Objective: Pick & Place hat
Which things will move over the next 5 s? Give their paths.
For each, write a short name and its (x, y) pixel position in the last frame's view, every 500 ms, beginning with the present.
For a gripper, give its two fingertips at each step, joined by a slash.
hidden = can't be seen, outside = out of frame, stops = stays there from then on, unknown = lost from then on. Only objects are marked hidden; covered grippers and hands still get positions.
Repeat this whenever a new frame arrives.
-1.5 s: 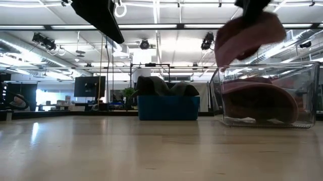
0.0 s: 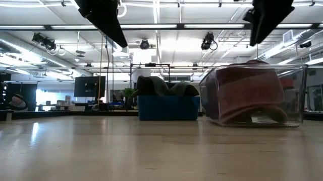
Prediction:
clear plastic bin: (254, 96) (252, 96) (248, 96) stops
robot's left gripper: (125, 47)/(125, 46) (125, 47)/(125, 46) (125, 47)/(125, 46) (120, 18)/(121, 15) outside outside (81, 14)/(79, 7) (76, 24)/(73, 18) (77, 29)/(73, 24) (77, 29)/(74, 24) (81, 38)/(78, 34)
robot's right gripper: (256, 43)/(250, 46) (259, 73)/(259, 73) (253, 97)/(253, 97) (242, 61)/(241, 61) (246, 11)/(245, 12) outside outside/(272, 2) (264, 15)/(262, 17) (260, 36)/(259, 37) (262, 33)/(260, 34) (258, 40)/(256, 41)

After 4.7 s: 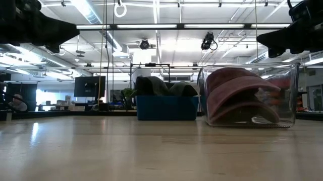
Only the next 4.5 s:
robot's left gripper: (79, 32)/(76, 27) (81, 40)/(77, 37) (80, 41)/(76, 38) (80, 39)/(76, 35) stops

